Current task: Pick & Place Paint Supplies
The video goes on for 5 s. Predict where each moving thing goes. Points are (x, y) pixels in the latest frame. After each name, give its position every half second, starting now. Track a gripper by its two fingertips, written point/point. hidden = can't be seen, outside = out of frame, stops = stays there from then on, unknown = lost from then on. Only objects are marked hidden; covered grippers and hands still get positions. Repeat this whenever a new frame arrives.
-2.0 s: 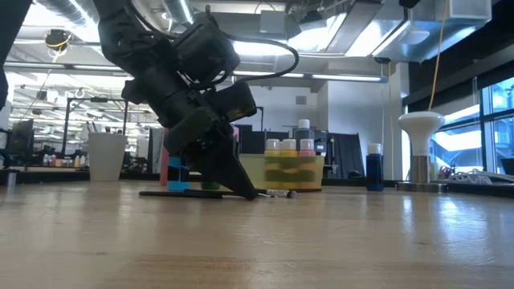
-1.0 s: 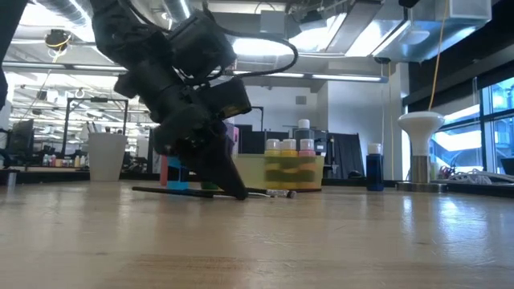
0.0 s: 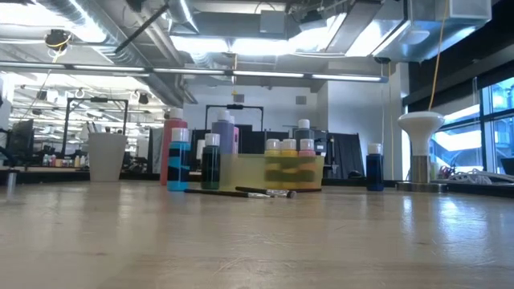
black paintbrush: (153, 20) (135, 36) (118, 53) (115, 70) (118, 85) (117, 94) (116, 103) (114, 120) (112, 141) (110, 154) (110, 154)
robot's left gripper: outside (142, 14)/(142, 14) (126, 38)/(126, 38) (125, 58)/(125, 58) (122, 73)/(122, 72) (120, 82)/(120, 82) (121, 88)/(122, 88) (121, 91)/(128, 91) (153, 67)/(157, 65) (174, 74)/(175, 69) (178, 84)/(180, 81)
robot's right gripper: outside (376, 8)/(379, 18) (359, 8)/(365, 20) (357, 7)/(363, 20) (351, 4)/(359, 18) (333, 10)/(344, 26) (327, 9)/(338, 26) (327, 9)/(338, 26) (330, 10)/(340, 27) (337, 1)/(346, 24) outside/(352, 20)

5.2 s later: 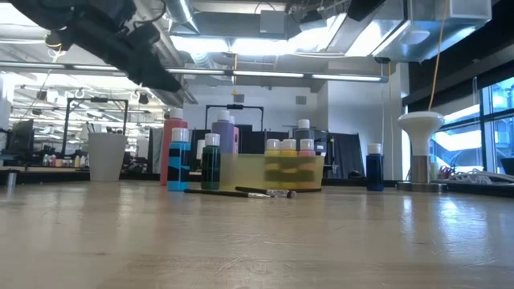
red paint bottle: (174, 148) (174, 148) (173, 148) (171, 147) (165, 143) (183, 99) (200, 86) (211, 108) (213, 113) (215, 119) (217, 135)
purple paint bottle: (222, 149) (222, 149) (222, 149) (222, 149) (222, 149) (222, 149) (222, 149) (223, 149) (225, 149) (229, 149) (233, 149)
robot's left gripper: (178, 90)/(180, 87) (179, 113)/(182, 111) (181, 124)/(185, 124) (184, 122)/(186, 121) (180, 116)/(182, 115) (187, 54)/(188, 51) (211, 55)/(212, 52) (221, 82)/(222, 80) (222, 83)/(223, 81) (226, 89)/(227, 87) (228, 102)/(229, 101)
robot's right gripper: outside/(352, 19) outside/(352, 19) outside/(352, 19) outside/(352, 19) outside/(352, 19) outside/(352, 19) outside/(352, 19) outside/(358, 15) outside/(357, 14) outside/(359, 13) outside/(363, 9)

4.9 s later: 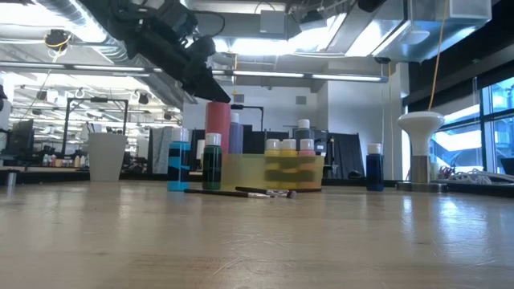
red paint bottle: (217, 130) (220, 146) stops
thick black paintbrush: (266, 192) (266, 192) (266, 192) (266, 192) (266, 192) (266, 192) (266, 192) (265, 192) (267, 192) (273, 192) (264, 103)
thin blue paintbrush: (296, 191) (296, 191) (296, 191) (296, 191) (296, 191) (296, 191) (296, 191) (296, 191) (299, 191) (304, 191) (345, 191)
robot's left gripper: (228, 101)/(229, 100) (226, 104)/(229, 101) (218, 52)/(221, 47) (193, 23)/(188, 5) (158, 1)/outside (145, 1)/outside (145, 1)/outside (143, 5)/outside (141, 9)/outside (140, 12)/outside (144, 21)/(123, 2)
robot's right gripper: outside/(364, 10) outside/(363, 9) outside/(361, 9) (337, 79)/(350, 86) (293, 153)/(299, 153) (278, 178)/(290, 179) (283, 198)/(295, 197) (285, 200)/(294, 198) (286, 199)/(289, 198) (295, 198)/(295, 198) (307, 120)/(307, 120)

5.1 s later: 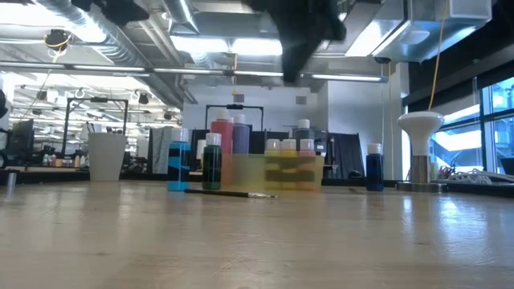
thick black paintbrush: (261, 80) (226, 6) hidden hidden hidden hidden hidden hidden (142, 3) (128, 20) (135, 18)
thin blue paintbrush: (355, 191) (381, 191) stops
robot's left gripper: (148, 19)/(125, 1) outside outside outside outside outside outside outside outside (131, 30)/(132, 29) (129, 65)/(131, 65)
robot's right gripper: (292, 90)/(292, 90) (252, 9)/(252, 9) outside outside outside outside outside outside outside outside outside

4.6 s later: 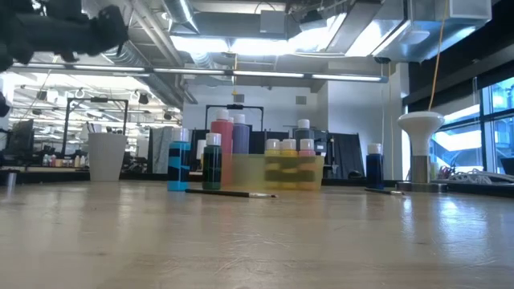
thick black paintbrush: (126, 24) (137, 16) hidden hidden hidden hidden hidden hidden hidden hidden (211, 2)
robot's left gripper: (129, 39)/(130, 38) (132, 69)/(133, 69) outside outside outside outside outside outside outside outside outside

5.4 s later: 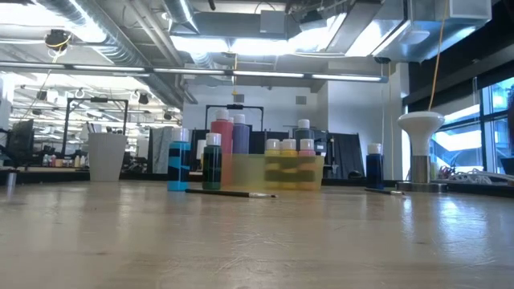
thick black paintbrush: (211, 2) (210, 2) (182, 6) (144, 12) (112, 46) (112, 89) (113, 120) (109, 152) stops
robot's left gripper: outside outside outside outside (120, 41)/(120, 41) (114, 75)/(114, 75) (121, 100)/(125, 100) (154, 69)/(159, 66) (154, 47)/(155, 39) (150, 53)/(151, 44) (146, 63)/(147, 56)
robot's right gripper: outside outside outside outside outside outside outside outside (286, 33)/(304, 41) (316, 75)/(338, 79) (370, 131)/(389, 126)

